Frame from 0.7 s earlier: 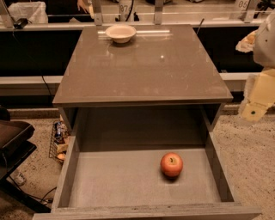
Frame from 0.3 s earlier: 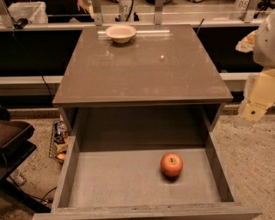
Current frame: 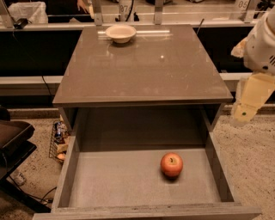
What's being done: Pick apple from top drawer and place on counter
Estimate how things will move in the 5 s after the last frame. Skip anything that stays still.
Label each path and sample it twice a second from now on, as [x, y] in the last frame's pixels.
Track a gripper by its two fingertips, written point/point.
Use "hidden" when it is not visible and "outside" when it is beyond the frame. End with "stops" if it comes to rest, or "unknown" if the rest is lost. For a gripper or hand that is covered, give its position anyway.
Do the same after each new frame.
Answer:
robot gripper: [235, 124]/[232, 53] [226, 145]/[224, 81] [209, 167]/[213, 107] [204, 174]/[208, 116] [192, 181]/[197, 125] [186, 185]/[189, 130] [182, 187]/[185, 134] [179, 189]/[181, 137] [174, 191]/[175, 140] [165, 182]/[166, 151] [164, 180]/[166, 154]

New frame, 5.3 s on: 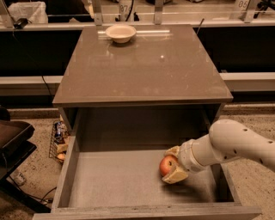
red apple: [170, 167] [171, 155] [179, 130] [187, 103] [195, 78] [200, 55] [200, 43] [194, 51] [187, 62] [183, 67] [179, 68]
robot gripper: [164, 180]/[165, 155] [165, 168]/[165, 144] [173, 142]/[172, 119] [181, 113]/[180, 92] [189, 86]/[188, 67] [191, 63]/[196, 43] [189, 52]/[197, 31] [184, 58]/[191, 40] [177, 67]/[183, 53] [174, 73]/[180, 59] [170, 75]/[177, 60]

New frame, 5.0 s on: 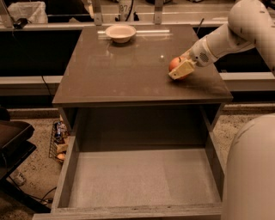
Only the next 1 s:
robot gripper: [170, 75]/[177, 60] [170, 77]/[178, 58] [170, 84]/[183, 54]

